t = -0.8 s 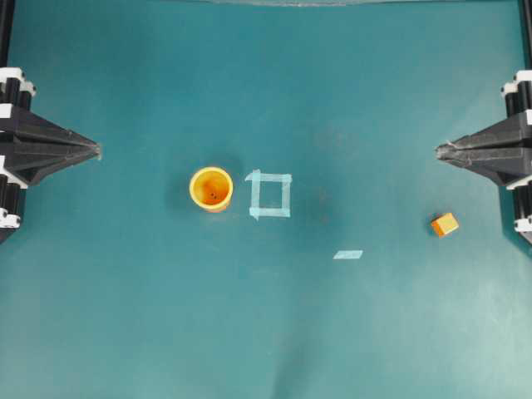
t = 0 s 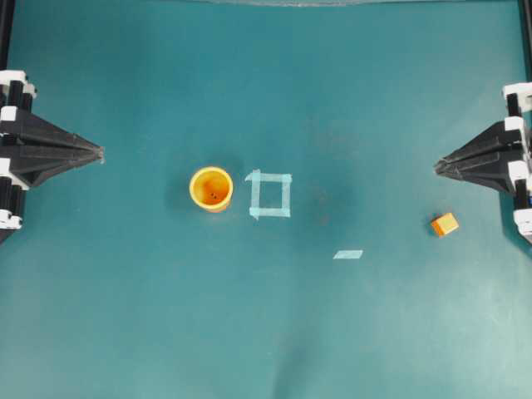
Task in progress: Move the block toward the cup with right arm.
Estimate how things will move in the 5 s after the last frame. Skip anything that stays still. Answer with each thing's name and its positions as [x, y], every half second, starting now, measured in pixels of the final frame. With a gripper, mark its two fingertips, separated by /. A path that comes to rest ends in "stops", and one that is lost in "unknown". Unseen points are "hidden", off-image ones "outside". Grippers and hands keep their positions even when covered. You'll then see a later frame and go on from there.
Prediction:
orange block: [445, 224] [445, 224] [445, 224] hidden hidden hidden [339, 176] [275, 163] [241, 162] [207, 161] [202, 160]
robot's right gripper: [441, 183]/[440, 161] [444, 213]/[454, 164] [443, 219]/[472, 181] [430, 241]/[466, 211] [428, 243]/[463, 215] [406, 230]/[429, 205] [333, 200]/[347, 163] [239, 183]/[252, 145] [197, 183]/[210, 145] stops

